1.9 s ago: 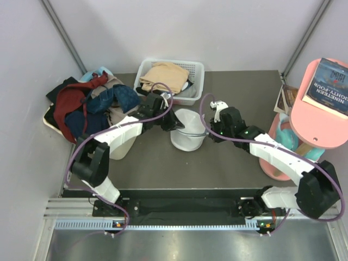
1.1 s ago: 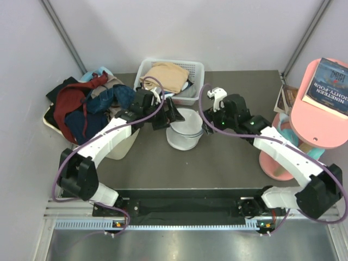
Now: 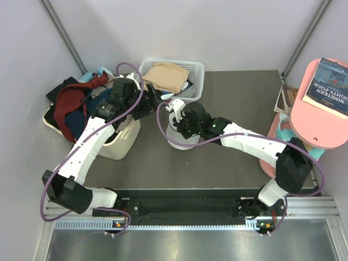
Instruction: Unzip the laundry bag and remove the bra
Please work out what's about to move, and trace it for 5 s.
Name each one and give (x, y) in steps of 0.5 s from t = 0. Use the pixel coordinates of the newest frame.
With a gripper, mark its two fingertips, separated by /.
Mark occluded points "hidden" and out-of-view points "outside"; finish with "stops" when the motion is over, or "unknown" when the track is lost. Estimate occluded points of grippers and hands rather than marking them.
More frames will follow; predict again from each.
white mesh laundry bag: (185, 129) (185, 129) (185, 129) (185, 129) (185, 129) (188, 131) (194, 135) (198, 137) stops
robot's left gripper: (150, 113)/(166, 105) (151, 109)/(167, 103) (149, 109)/(166, 102) (149, 109)/(166, 102) (156, 112)/(173, 106) (171, 125)/(186, 122) (177, 132)/(177, 132) stops
robot's right gripper: (178, 130)/(178, 130) (182, 122)/(185, 120) (177, 133)/(182, 128) (179, 133)/(179, 133) (189, 122)/(189, 122) (204, 122)/(204, 122) (212, 120)/(229, 117) (187, 129)/(198, 124) (188, 135)/(197, 130) (189, 133)/(198, 128) (191, 134)/(193, 133)

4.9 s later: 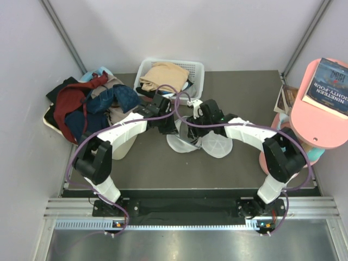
white mesh laundry bag: (198, 137) (198, 132) (200, 130) (200, 128) (197, 131) (195, 133) (195, 131) stops
grey bra with black straps: (188, 133) (189, 128) (200, 117) (199, 112) (195, 108) (193, 106) (190, 98) (172, 60) (89, 71) (92, 95) (91, 98)
robot's left gripper: (178, 133)/(178, 133) (175, 131)/(175, 131) (176, 130)/(176, 130) (170, 123)/(185, 120) (175, 109)/(188, 110) (186, 87)/(195, 89) (194, 86)/(194, 86) (161, 38)/(161, 38) (81, 59)/(81, 59) (75, 96)/(86, 88) (62, 98)/(82, 85)
robot's right gripper: (189, 135)/(195, 132) (194, 125)/(195, 125) (211, 110)/(211, 110) (207, 108)/(207, 108) (205, 97)/(205, 97) (202, 96)/(202, 96) (205, 97)/(209, 96) (205, 98)/(218, 95) (205, 104)/(219, 101) (210, 111)/(226, 109) (220, 127)/(238, 128)

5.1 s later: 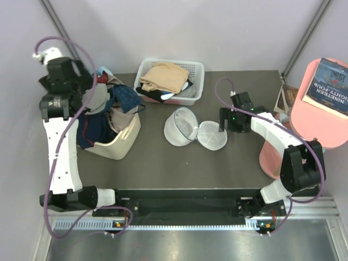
white mesh laundry bag: (195, 129) (195, 130) (198, 129) (213, 124) (207, 126) (208, 129) (209, 133) stops
robot's left gripper: (66, 92)/(87, 80) (147, 78)/(169, 77) (168, 108)/(188, 109) (171, 114)/(190, 114) (164, 119)/(182, 117) (160, 119)/(179, 116) (160, 119)/(179, 117) (170, 115)/(188, 118) (157, 110)/(176, 114) (144, 109)/(164, 107) (139, 103)/(160, 100)
robot's right gripper: (221, 130)/(238, 131) (223, 137)/(233, 138) (230, 134)/(230, 134) (249, 107)/(249, 107) (212, 114)/(212, 114) (195, 139)/(195, 139) (180, 131)/(194, 127) (194, 131)/(207, 125) (206, 105)/(222, 103) (217, 105)/(235, 104) (220, 107)/(238, 106)

